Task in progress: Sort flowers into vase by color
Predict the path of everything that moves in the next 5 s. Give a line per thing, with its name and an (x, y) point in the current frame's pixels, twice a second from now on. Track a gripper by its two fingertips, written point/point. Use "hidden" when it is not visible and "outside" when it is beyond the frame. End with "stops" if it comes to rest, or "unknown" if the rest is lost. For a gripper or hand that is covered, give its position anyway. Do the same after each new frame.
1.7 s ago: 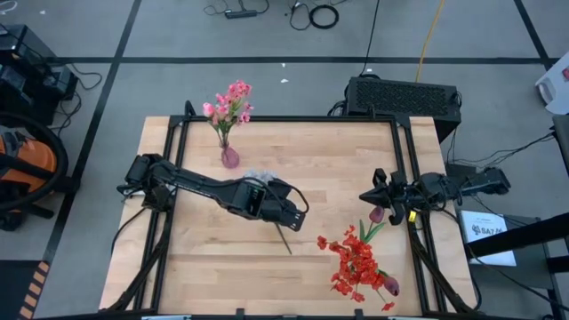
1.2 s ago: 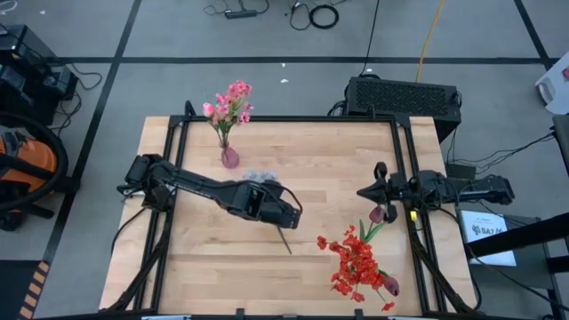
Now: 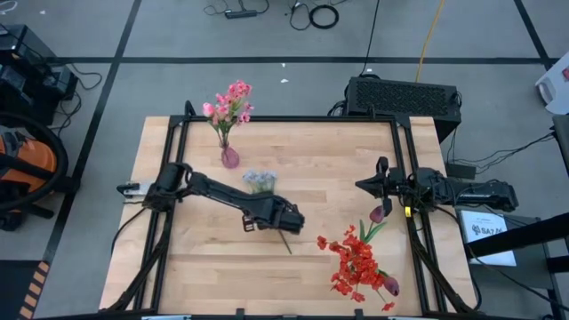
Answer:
light blue flower sprig: (266, 200) (267, 200) (267, 199) (269, 199) (273, 195) (267, 164) (230, 158) (193, 152) (179, 140) (180, 136) (189, 134)
robot's left gripper: (270, 219)/(278, 218) (271, 208)/(278, 205) (270, 215)/(277, 212) (270, 215)/(274, 215) (263, 212)/(264, 212) (256, 180)/(257, 181) (245, 179)/(245, 180) (213, 157)/(213, 158) (201, 138)/(201, 139) (205, 137)/(205, 137) (213, 138)/(214, 139)

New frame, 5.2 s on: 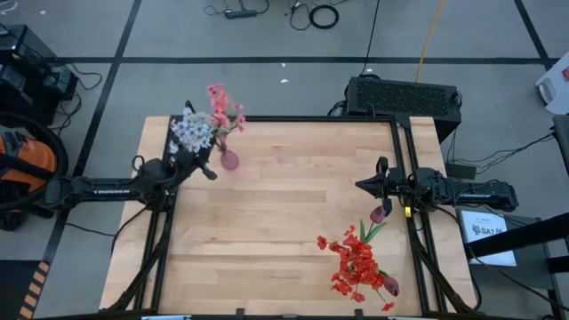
light blue flower sprig: (196, 134) (204, 130) (209, 131) stops
robot's left gripper: (215, 139)/(216, 139) (219, 142)/(220, 142) (221, 144)/(222, 145) (221, 141)/(225, 146) (222, 143)/(226, 148) (218, 147)/(222, 151) (227, 168)/(228, 174) (233, 187)/(232, 193) (233, 186)/(232, 192) (232, 191)/(231, 197) (223, 183)/(222, 189)

